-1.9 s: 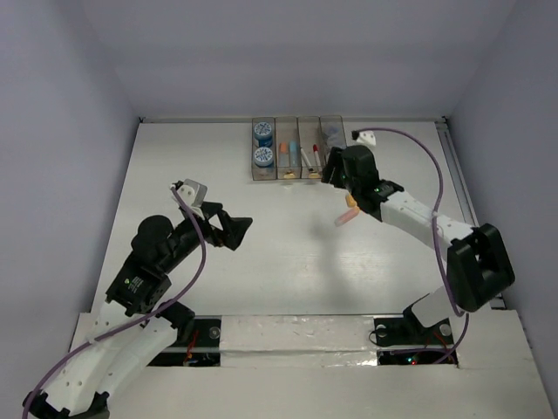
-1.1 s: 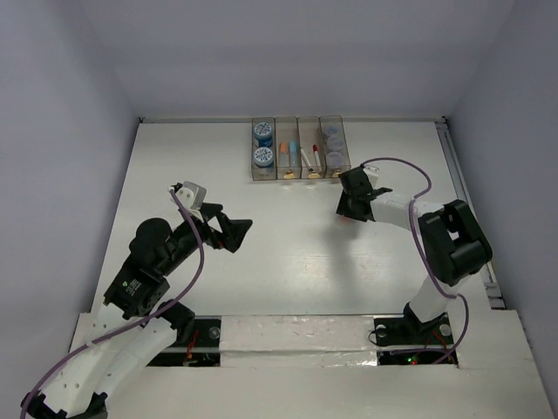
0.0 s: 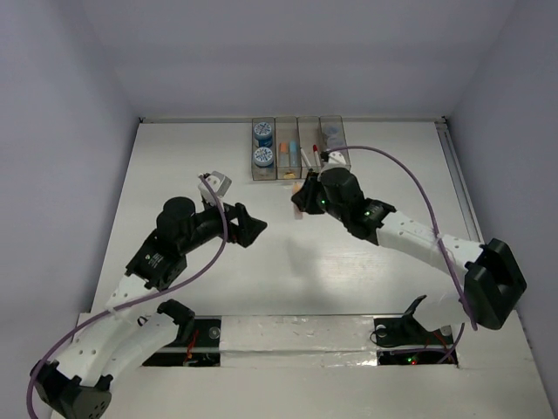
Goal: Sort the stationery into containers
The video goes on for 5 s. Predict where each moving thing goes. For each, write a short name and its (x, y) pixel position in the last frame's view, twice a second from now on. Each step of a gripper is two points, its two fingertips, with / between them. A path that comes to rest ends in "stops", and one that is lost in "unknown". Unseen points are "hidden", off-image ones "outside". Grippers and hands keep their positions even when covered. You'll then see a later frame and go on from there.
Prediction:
pink-orange highlighter body: (297, 200) (255, 196) (246, 194) stops
left gripper: (267, 224)/(248, 214) (259, 215)/(242, 203) (252, 213)/(239, 204) stops
right gripper: (292, 199)/(300, 206) (250, 193)/(260, 200) (241, 195)/(255, 206) (264, 194)/(280, 206) (337, 189)/(350, 194) (327, 201)/(341, 204) (329, 201)/(343, 204) (337, 198)/(350, 202) (338, 194)/(351, 196) (339, 190)/(353, 193) (340, 190)/(355, 193)

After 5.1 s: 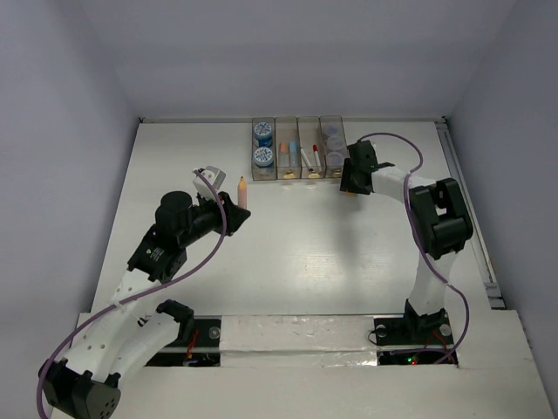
pink-orange highlighter body: (242, 196) (242, 196) (244, 196) (243, 196) (243, 196) (242, 196) (241, 196) (239, 198) (235, 201) (235, 212) (235, 223)
orange highlighter cap: (352, 189) (353, 188) (329, 175) (252, 169) (243, 161) (238, 168) (239, 168) (238, 174) (236, 182) (236, 194) (237, 206)
left gripper: (251, 212)/(241, 207) (251, 212)/(241, 207) (252, 213)/(242, 208) (251, 213)/(241, 208) (251, 213)/(241, 208) (249, 212)/(239, 207) (249, 212)/(239, 207) (247, 215)/(236, 209) (244, 216)/(233, 211) (243, 229)/(233, 222) (243, 241)/(233, 233)
right gripper: (340, 189)/(355, 193) (345, 189)/(357, 192) (324, 175)/(332, 182) (246, 171)/(255, 175) (237, 162)/(247, 167) (232, 169)/(242, 174) (233, 169)/(242, 174) (231, 174)/(241, 179) (229, 183)/(239, 188) (230, 195)/(240, 200) (231, 207)/(241, 212)

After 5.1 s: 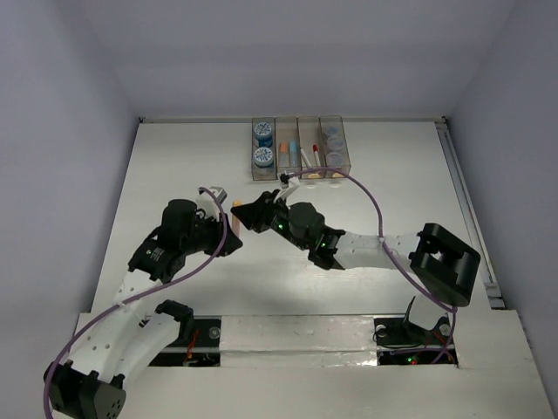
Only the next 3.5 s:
pink-orange highlighter body: (235, 225) (237, 222) (239, 218) (254, 199) (284, 162) (288, 149) (289, 163) (288, 163)
orange highlighter cap: (237, 209) (239, 205) (240, 201) (257, 183) (288, 146) (290, 135) (290, 151) (288, 152)
left gripper: (242, 244)/(233, 235) (244, 240)/(234, 231) (245, 237)/(235, 227) (244, 225)/(230, 216) (241, 208)/(220, 200) (246, 213)/(226, 202) (243, 211)/(222, 201) (222, 197)/(192, 188)
right gripper: (231, 209)/(241, 214) (233, 206)/(242, 211) (234, 203)/(244, 209) (251, 185)/(261, 190) (283, 146)/(291, 152) (282, 134)/(292, 138) (301, 144)/(316, 159) (372, 177)/(393, 184)

